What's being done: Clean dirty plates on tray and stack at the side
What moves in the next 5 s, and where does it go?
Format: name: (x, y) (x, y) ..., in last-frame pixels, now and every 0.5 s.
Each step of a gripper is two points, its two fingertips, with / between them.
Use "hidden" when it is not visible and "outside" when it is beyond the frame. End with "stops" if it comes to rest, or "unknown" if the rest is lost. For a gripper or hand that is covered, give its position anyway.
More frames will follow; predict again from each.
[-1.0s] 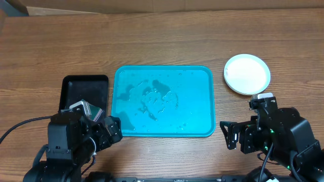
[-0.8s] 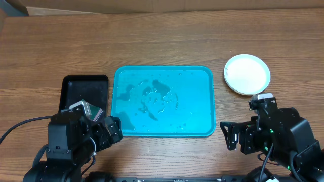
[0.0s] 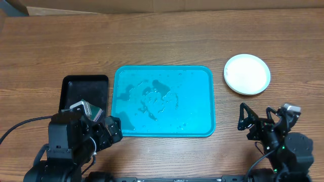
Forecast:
robot's left gripper: (93, 132)/(118, 121) (93, 133)/(118, 121) (93, 133)/(118, 121) (93, 133)/(118, 121) (93, 133)/(119, 121) (93, 133)/(118, 121) (94, 125)/(120, 114) (105, 97)/(132, 103) (98, 98)/(125, 101) (93, 106)/(119, 105) (92, 107)/(119, 106)
robot's right gripper: (241, 104)/(266, 108) (238, 101)/(261, 98) (240, 99)/(263, 98) (238, 102)/(263, 102) stops

